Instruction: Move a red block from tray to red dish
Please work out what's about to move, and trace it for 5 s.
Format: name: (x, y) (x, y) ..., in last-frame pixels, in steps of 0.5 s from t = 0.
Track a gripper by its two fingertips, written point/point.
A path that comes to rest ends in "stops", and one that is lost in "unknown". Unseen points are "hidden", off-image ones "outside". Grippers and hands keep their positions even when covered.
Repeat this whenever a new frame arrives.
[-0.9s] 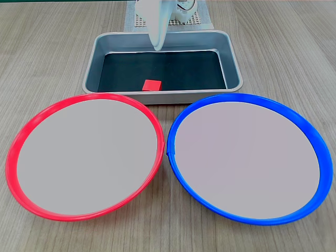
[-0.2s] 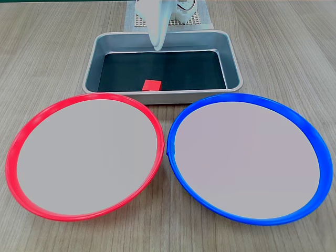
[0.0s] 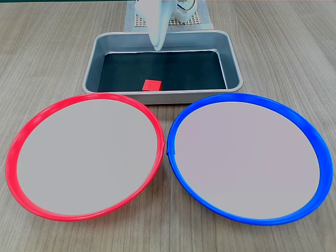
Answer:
red block: (152, 89) (152, 89) (152, 89) (152, 89) (142, 100) (118, 129) (93, 158) (78, 175) stops
white robot gripper: (156, 48)/(158, 50) (157, 49)/(159, 50) (121, 41)/(124, 43) (131, 71)/(153, 72) (130, 96)/(162, 97) (113, 113)/(142, 115) (96, 130)/(121, 133) (114, 94)/(127, 97) (151, 50)/(153, 52) (156, 49)/(158, 51) (155, 48)/(157, 50)

